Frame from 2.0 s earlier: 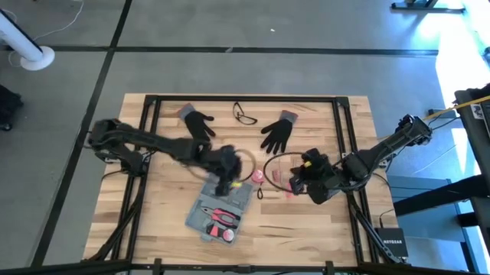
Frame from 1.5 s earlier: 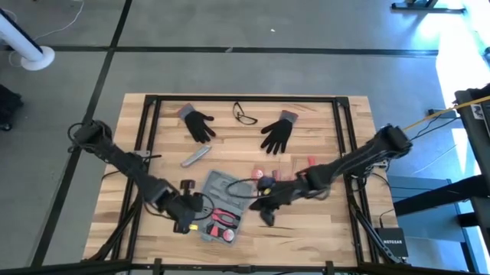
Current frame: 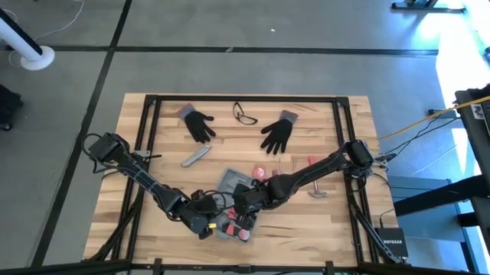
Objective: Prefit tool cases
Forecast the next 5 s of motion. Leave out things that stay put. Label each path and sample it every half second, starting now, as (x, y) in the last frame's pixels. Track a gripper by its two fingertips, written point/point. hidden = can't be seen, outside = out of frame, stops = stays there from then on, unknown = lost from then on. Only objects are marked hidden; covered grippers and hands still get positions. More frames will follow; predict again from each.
gray plastic tool case: (236, 205) (236, 205) (237, 201) (237, 200) (234, 201) (235, 199) (237, 196) stops
pink-handled pliers: (235, 215) (235, 215) (237, 211) (237, 210) (234, 210) (234, 209) (232, 206) stops
black tape roll with pink center: (243, 235) (243, 234) (247, 228) (247, 227) (243, 228) (240, 228) (235, 226) (236, 227) (236, 226) (234, 224) (233, 223)
hex key set in pink holder: (229, 229) (229, 229) (231, 225) (232, 224) (229, 225) (226, 224) (222, 218) (222, 219) (223, 219) (222, 215) (221, 213)
robot's left gripper: (216, 217)/(216, 217) (216, 217)/(216, 217) (216, 217)/(216, 217) (216, 216)/(216, 216) (219, 210)/(219, 210) (206, 204)/(206, 204) (213, 194)/(213, 194) (216, 188)/(216, 188) (213, 196)/(213, 196) (216, 188)/(216, 188) (219, 185)/(219, 185)

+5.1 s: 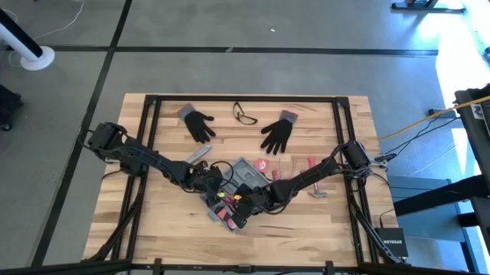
gray plastic tool case: (238, 194) (233, 201) (232, 207) (235, 208) (236, 210) (240, 212) (243, 214) (231, 217) (229, 220) (230, 220) (234, 219)
pink-handled pliers: (231, 203) (231, 211) (234, 217) (238, 218) (238, 220) (240, 222) (242, 224) (232, 227) stops
black tape roll with pink center: (233, 223) (236, 231) (245, 233) (254, 232) (253, 236) (251, 241) (252, 244) (242, 247) stops
hex key set in pink holder: (221, 213) (222, 224) (230, 232) (239, 233) (238, 236) (237, 237) (237, 240) (227, 243) stops
robot's left gripper: (219, 185)/(219, 185) (208, 205)/(208, 205) (216, 213)/(216, 213) (218, 218)/(218, 218) (219, 216)/(219, 216) (226, 213)/(226, 213) (229, 216)/(229, 216) (240, 217)/(240, 217) (211, 207)/(211, 207) (211, 221)/(210, 224) (216, 220)/(213, 230)
robot's right gripper: (237, 211)/(237, 211) (238, 211)/(238, 211) (235, 207)/(235, 207) (239, 216)/(239, 216) (244, 220)/(244, 220) (243, 220)/(243, 220) (243, 220)/(243, 220) (231, 217)/(231, 217) (236, 215)/(236, 215) (239, 223)/(239, 223) (240, 222)/(240, 222)

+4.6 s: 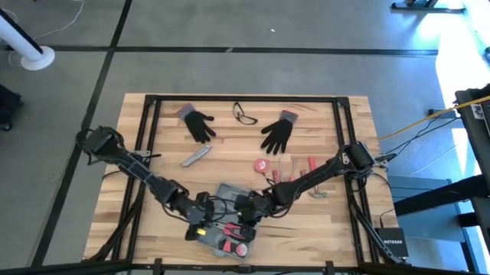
gray plastic tool case: (230, 220) (235, 219) (240, 217) (247, 216) (254, 215) (245, 212) (245, 212) (243, 215) (247, 217) (247, 212) (250, 211)
pink-handled pliers: (232, 230) (235, 229) (237, 227) (241, 226) (247, 224) (242, 222) (243, 222) (236, 224) (236, 224) (235, 222) (238, 219)
hex key set in pink holder: (227, 246) (227, 243) (227, 239) (229, 236) (235, 233) (231, 235) (234, 236) (230, 240) (231, 237) (231, 234) (234, 232)
robot's left gripper: (212, 222)/(211, 227) (216, 219)/(213, 230) (222, 207)/(218, 218) (230, 208)/(229, 211) (228, 206)/(228, 206) (216, 218)/(216, 218) (220, 223)/(220, 223) (218, 224)/(218, 224) (219, 221)/(219, 221) (222, 216)/(222, 216) (227, 214)/(227, 214)
robot's right gripper: (240, 222)/(240, 222) (240, 222)/(240, 222) (239, 219)/(239, 219) (237, 216)/(237, 216) (249, 212)/(249, 212) (246, 220)/(246, 220) (243, 220)/(243, 220) (228, 224)/(228, 224) (226, 207)/(226, 207) (236, 224)/(237, 223) (235, 227)/(240, 217)

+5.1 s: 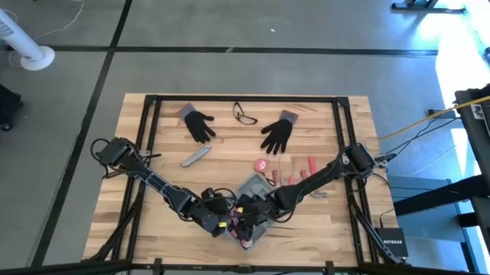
gray plastic tool case: (251, 211) (251, 211) (251, 210) (244, 201) (241, 200) (241, 200) (240, 200) (230, 198) (218, 195) (205, 196) (198, 198)
pink-handled pliers: (238, 218) (238, 218) (238, 218) (238, 216) (237, 214) (251, 180) (273, 167) (270, 169) (261, 173) (255, 176) (251, 179)
black tape roll with pink center: (247, 241) (247, 241) (245, 240) (250, 230) (252, 228) (253, 227) (253, 227) (246, 221) (238, 214) (228, 212) (221, 211)
hex key set in pink holder: (234, 232) hidden hidden hidden hidden (237, 224) (237, 224) (231, 221) (223, 217) (214, 217) (208, 218)
robot's left gripper: (227, 213)/(227, 213) (229, 212)/(229, 212) (221, 213)/(221, 213) (210, 214)/(210, 214) (204, 213)/(204, 213) (205, 212)/(205, 212) (241, 190)/(241, 190) (233, 193)/(233, 193) (208, 188)/(208, 188) (195, 194)/(195, 194) (190, 194)/(190, 194)
robot's right gripper: (235, 227)/(240, 217) (232, 226)/(238, 217) (232, 225)/(237, 218) (235, 220)/(237, 218) (233, 221)/(234, 220) (248, 189)/(249, 187) (281, 168)/(282, 167) (282, 171)/(283, 170) (262, 181)/(263, 181) (249, 186)/(250, 186) (244, 191)/(249, 190)

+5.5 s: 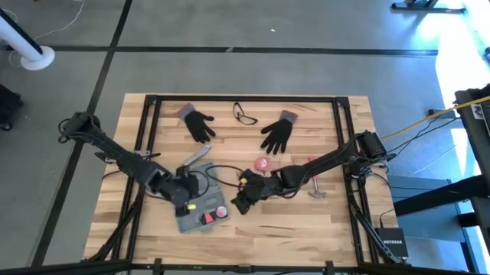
gray plastic tool case: (198, 198) (198, 198) (210, 200) (225, 195) (229, 192) (228, 192) (227, 190) (226, 188) stops
pink-handled pliers: (248, 181) (248, 183) (250, 183) (255, 181) stops
black tape roll with pink center: (221, 212) (221, 212) (231, 217) hidden hidden hidden hidden hidden hidden hidden hidden
hex key set in pink holder: (208, 218) (208, 218) (219, 221) hidden hidden hidden hidden hidden hidden hidden hidden
robot's left gripper: (198, 195)/(198, 195) (186, 216)/(186, 216) (198, 216)/(198, 216) (212, 209)/(212, 209) (216, 207)/(216, 207) (216, 205)/(216, 205) (217, 204)/(217, 204) (218, 201)/(218, 201) (217, 202)/(217, 202) stops
robot's right gripper: (232, 201)/(238, 195) (226, 217)/(227, 208) (224, 218)/(225, 210) (231, 223)/(229, 213) (233, 218)/(231, 209) (230, 220)/(227, 212) (231, 216)/(228, 209) (227, 209)/(227, 209) (243, 210)/(243, 210) (245, 199)/(245, 199) (242, 202)/(242, 202)

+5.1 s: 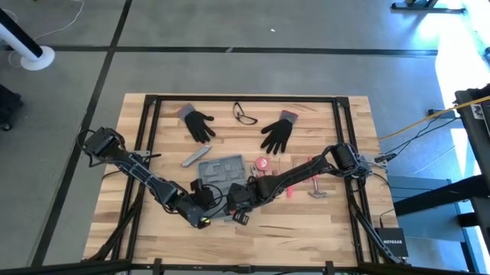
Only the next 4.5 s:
robot's left gripper: (216, 204)/(216, 204) (220, 206)/(220, 206) (219, 208)/(219, 208) (219, 207)/(219, 207) (219, 202)/(219, 202) (211, 213)/(211, 213) stops
robot's right gripper: (241, 203)/(241, 203) (230, 212)/(230, 212) (243, 204)/(243, 204) (241, 211)/(241, 211) (232, 202)/(232, 202) (236, 209)/(236, 209) (238, 211)/(238, 211) (240, 211)/(240, 211) (236, 214)/(236, 214) (239, 217)/(239, 217)

